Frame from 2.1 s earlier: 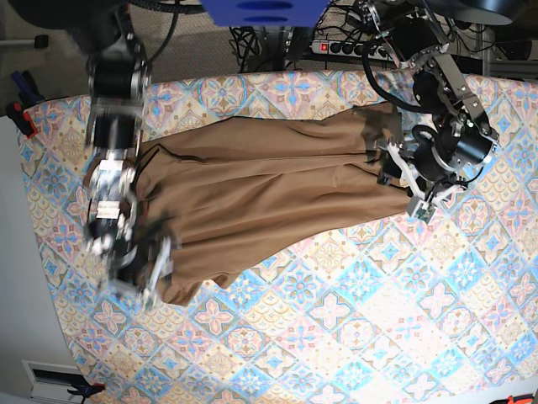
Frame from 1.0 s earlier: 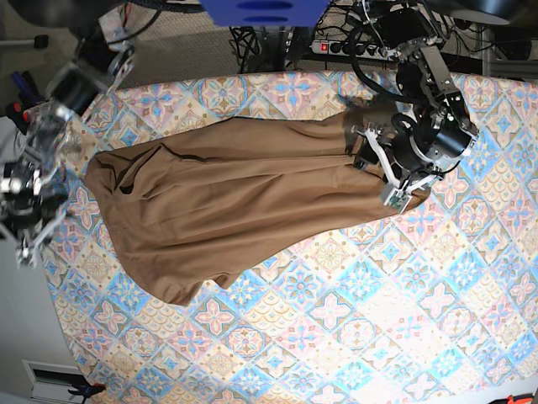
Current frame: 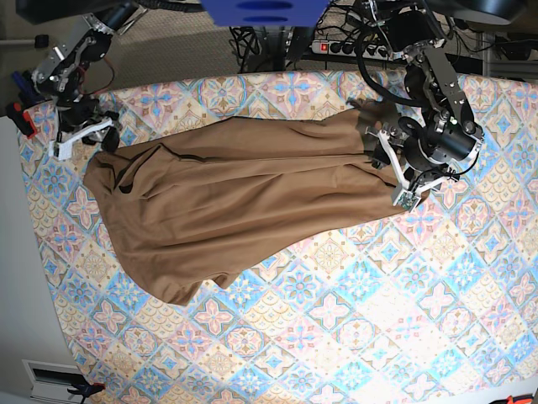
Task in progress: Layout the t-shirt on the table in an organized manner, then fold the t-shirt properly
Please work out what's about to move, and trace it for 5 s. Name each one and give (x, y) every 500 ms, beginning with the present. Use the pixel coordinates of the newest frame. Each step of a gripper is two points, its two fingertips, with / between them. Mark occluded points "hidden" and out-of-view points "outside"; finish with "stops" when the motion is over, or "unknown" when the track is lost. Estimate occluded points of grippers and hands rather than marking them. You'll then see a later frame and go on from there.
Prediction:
brown t-shirt: (240, 192) (240, 192) (240, 192) (240, 192) (239, 192) (237, 181) (235, 161) (235, 155) (236, 152) (246, 152) (246, 151)
robot's left gripper: (401, 185)/(376, 173) (404, 169)/(380, 156) (402, 125)/(379, 113) (400, 135)/(379, 130) (381, 149)/(362, 143) (360, 140)/(357, 139) (372, 112)/(369, 111) (379, 101)/(377, 99) (381, 103)/(372, 97) (401, 117)/(390, 113) (396, 131)/(386, 126)
robot's right gripper: (118, 139)/(101, 133) (129, 155)/(114, 149) (132, 156)/(115, 152) (140, 158)/(123, 156) (139, 158)/(124, 155) (133, 142)/(132, 142) (116, 121)/(116, 120) (117, 109)/(116, 109) (119, 111)/(110, 110) (108, 120)/(95, 119) (108, 120)/(95, 120)

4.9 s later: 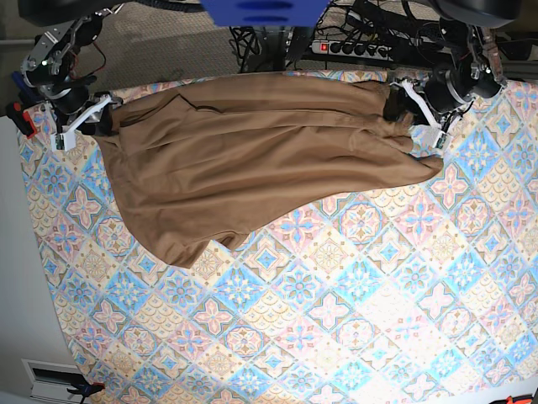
brown t-shirt: (246, 151) (246, 151) (246, 151) (246, 151) (246, 151) (246, 151) (246, 151) (246, 151) (247, 151) (251, 156) (256, 161)
robot's left gripper: (398, 130)/(387, 125) (408, 130)/(398, 126) (423, 159)/(413, 157) (389, 163)/(378, 159) (390, 161)/(378, 158) (389, 161)/(378, 157) (389, 156)/(378, 152) (389, 158)/(378, 154) (389, 158)/(378, 154) (399, 205)/(386, 200) (451, 194)/(439, 193)
robot's right gripper: (108, 120)/(95, 120) (108, 121)/(95, 120) (105, 140)/(92, 139) (79, 215)/(64, 218) (137, 243)/(124, 252) (151, 234)/(140, 242) (170, 242)/(159, 248) (176, 237)/(165, 242) (167, 249)/(165, 250) (159, 275)/(158, 275) (163, 252)/(162, 253)

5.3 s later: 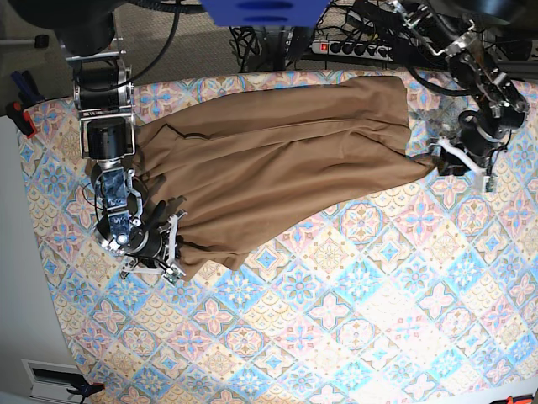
brown t-shirt: (258, 164) (258, 164) (258, 164) (258, 164) (262, 169) (260, 173) (255, 169) (256, 158) (254, 155) (253, 152) (252, 149)
robot's left gripper: (455, 182)/(444, 181) (450, 182)/(430, 178) (450, 176)/(428, 172) (416, 178)/(415, 178) (428, 217)/(427, 216) (424, 225)/(423, 224) (423, 203)/(422, 203) (420, 187)/(419, 187) (419, 177)/(417, 177) (417, 164)/(416, 164) (416, 157)/(415, 156)
robot's right gripper: (162, 251)/(161, 252) (163, 250)/(162, 251) (162, 250)/(161, 251) (162, 252)/(161, 252) (158, 265)/(157, 266) (134, 270)/(133, 271) (113, 234)/(112, 234) (109, 232)/(107, 233) (94, 212)/(93, 212) (90, 186)/(88, 186) (94, 166)/(93, 166)

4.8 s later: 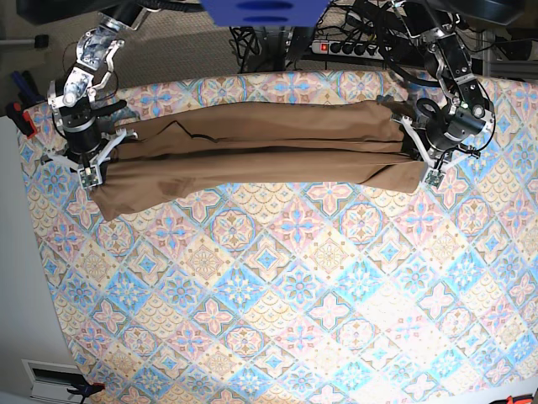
brown t-shirt: (252, 150) (253, 149) (253, 148) (253, 148) (253, 148) (253, 148) (253, 148) (251, 148) (251, 150) (249, 154) (243, 156)
robot's left gripper: (417, 164)/(416, 164) (412, 149)/(411, 149) (419, 152)/(406, 147) (398, 171)/(379, 165) (398, 156)/(380, 149) (423, 173)/(408, 171) (423, 154)/(409, 154) (389, 155)/(376, 154) (381, 161)/(379, 160) (429, 180)/(427, 179) (422, 198)/(419, 196)
robot's right gripper: (90, 173)/(89, 173) (103, 156)/(102, 156) (105, 154)/(104, 154) (103, 157)/(80, 159) (103, 152)/(81, 154) (104, 151)/(81, 153) (104, 150)/(81, 153) (104, 151)/(82, 153) (104, 151)/(81, 153) (95, 145)/(73, 146) (95, 144)/(73, 145)

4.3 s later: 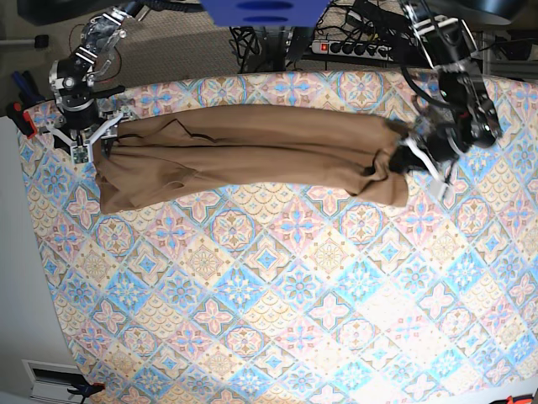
brown t-shirt: (251, 153) (245, 155) (239, 158) (233, 160) (233, 159) (233, 158) (236, 156) stops
robot's left gripper: (400, 174)/(398, 174) (430, 182)/(427, 181) (354, 190)/(351, 187) (257, 184)/(255, 181) (257, 171)/(255, 167) (243, 164)/(239, 159) (235, 197)/(228, 188) (310, 188)/(310, 188) (323, 194)/(323, 194) (345, 216)/(345, 215) (380, 222)/(379, 222)
robot's right gripper: (97, 145)/(75, 146) (95, 145)/(73, 146) (96, 144)/(73, 145) (96, 145)/(73, 146) (96, 144)/(73, 145) (96, 144)/(73, 145) (96, 144)/(74, 145) (96, 145)/(74, 145) (94, 153)/(71, 154) (105, 174)/(81, 174) (96, 219)/(71, 218)

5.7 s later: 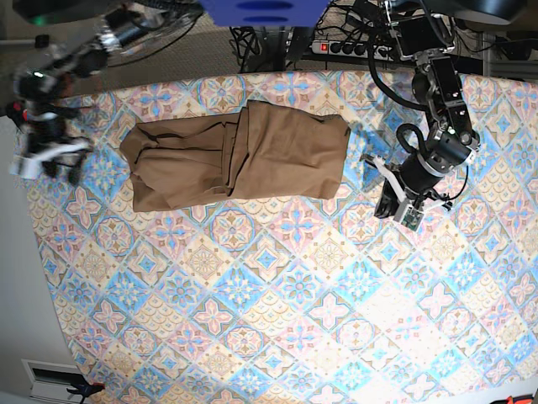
robot's left gripper: (377, 220)/(376, 219) (377, 219)/(376, 218) (376, 213)/(375, 213) (374, 212)/(374, 212) (374, 210)/(373, 210) (373, 210)/(373, 210) (366, 209)/(365, 209) stops
robot's right gripper: (83, 172)/(65, 165) (108, 154)/(97, 146) (130, 160)/(121, 152) (144, 162)/(134, 156) (143, 170)/(135, 164) (116, 192)/(104, 189) (147, 171)/(134, 170) (163, 160)/(152, 158) (162, 158)/(150, 156) (158, 154)/(144, 151) (158, 157)/(146, 153)

